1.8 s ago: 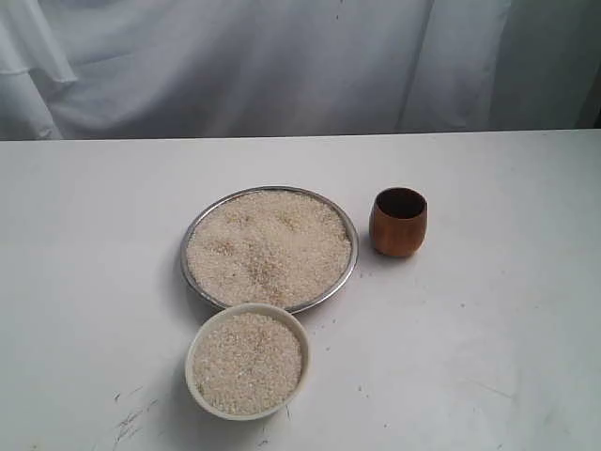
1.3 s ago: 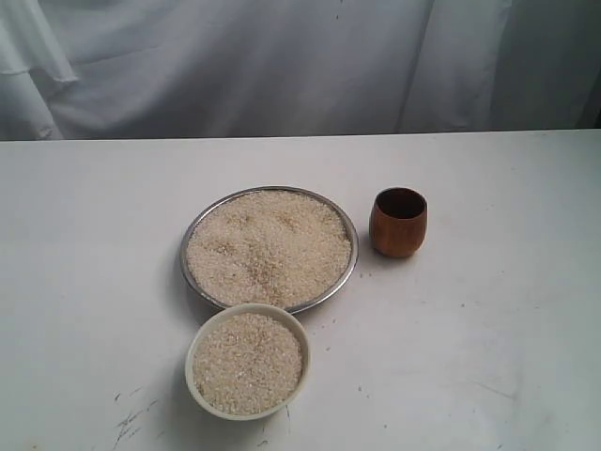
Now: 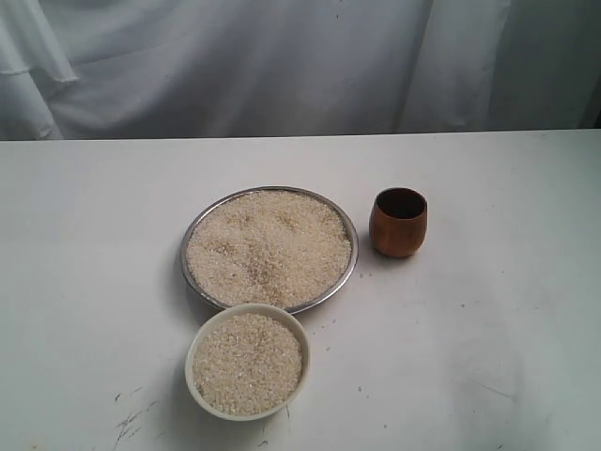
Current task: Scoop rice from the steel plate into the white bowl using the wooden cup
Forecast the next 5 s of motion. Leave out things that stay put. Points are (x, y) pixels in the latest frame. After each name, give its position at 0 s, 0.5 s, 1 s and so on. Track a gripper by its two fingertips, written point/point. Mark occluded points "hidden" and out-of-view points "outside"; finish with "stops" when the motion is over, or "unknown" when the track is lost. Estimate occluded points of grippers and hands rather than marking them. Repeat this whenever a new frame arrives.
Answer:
robot's right gripper: outside (504, 148)/(504, 148) (470, 208)/(470, 208) (459, 231)/(459, 231) (446, 242)/(451, 240) (425, 239)/(487, 225) (428, 218)/(490, 215) (396, 253)/(448, 225) (391, 263)/(438, 223) (401, 259)/(450, 223) (385, 286)/(422, 241)

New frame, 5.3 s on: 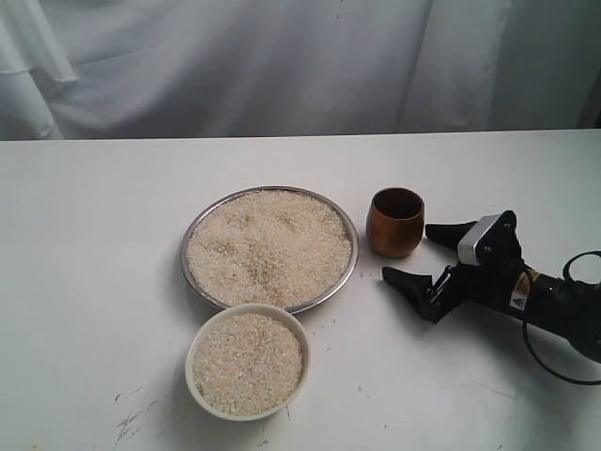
wooden cup: (395, 223) (395, 223) (395, 222) (395, 220) (395, 220) (395, 219) (396, 217) (398, 216) (402, 211) (396, 202) (392, 165)
robot's right gripper: (387, 274)/(426, 232) (387, 257)/(429, 228) (389, 251)/(431, 224) (375, 247)/(415, 217) (372, 237)/(412, 207) (368, 238)/(409, 209) (367, 235)/(408, 207) (363, 231)/(402, 202) (364, 226)/(397, 201) (360, 220)/(387, 199) (364, 189)/(390, 164)

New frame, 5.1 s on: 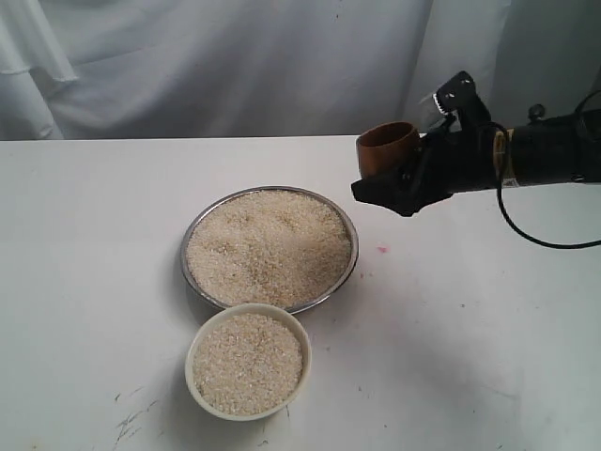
wooden cup: (391, 158) (342, 172) (312, 171) (300, 171) (292, 172) (305, 184) (323, 194) (329, 210) (332, 227) (330, 246) (323, 254)
robot's right gripper: (355, 191)/(382, 164) (312, 219)/(340, 177) (307, 196)/(342, 149) (286, 190)/(328, 147) (271, 197)/(313, 155) (301, 212)/(310, 151) (337, 199)/(313, 146) (364, 210)/(335, 162) (357, 215)/(326, 169) (368, 233)/(334, 189) (356, 238)/(322, 194)

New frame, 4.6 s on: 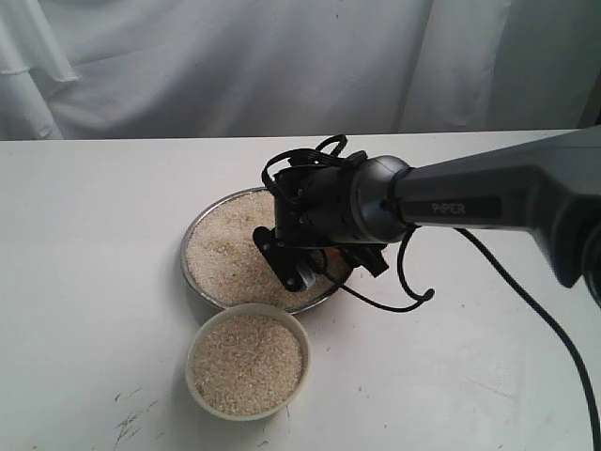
wooden cup: (329, 251) (321, 255) (314, 260) (306, 263) (294, 260) (283, 256) (274, 250) (266, 242) (264, 231) (272, 207) (287, 184)
robot's right gripper: (364, 235)/(330, 191) (356, 239)/(322, 194) (351, 244)/(316, 200) (336, 251)/(303, 207) (316, 256)/(285, 210) (306, 258)/(278, 211) (284, 259)/(264, 208) (276, 259)/(267, 207) (263, 252)/(275, 202) (270, 225)/(290, 177) (275, 219)/(295, 171)

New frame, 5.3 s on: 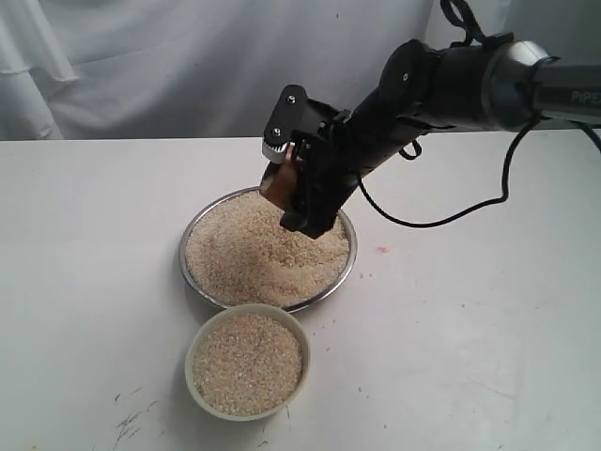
wooden cup: (291, 184) (307, 189) (305, 220) (284, 271) (286, 292) (287, 303) (283, 311) (280, 312) (279, 314) (279, 320) (278, 322)
robot's right gripper: (286, 223)/(303, 176) (303, 220)/(314, 170) (311, 262)/(311, 204) (291, 317)/(279, 252) (304, 335)/(288, 268) (320, 351)/(303, 283) (316, 338)/(299, 270) (312, 335)/(292, 267) (316, 335)/(291, 267) (319, 341)/(292, 274) (329, 332)/(301, 265)

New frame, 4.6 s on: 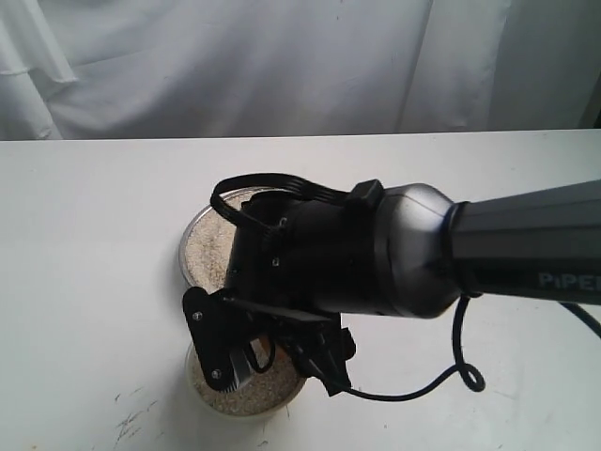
wooden cup: (279, 320) (278, 323) (278, 323) (279, 316) (279, 305) (280, 291) (281, 279) (289, 280) (285, 292) (291, 300) (307, 254)
robot's right gripper: (320, 341)/(291, 274) (332, 332)/(304, 265) (325, 336)/(294, 268) (317, 325)/(282, 260) (308, 315)/(269, 253) (305, 311)/(264, 250) (308, 301)/(267, 239) (313, 306)/(269, 244) (317, 322)/(269, 263) (314, 321)/(269, 260) (318, 279)/(299, 205)

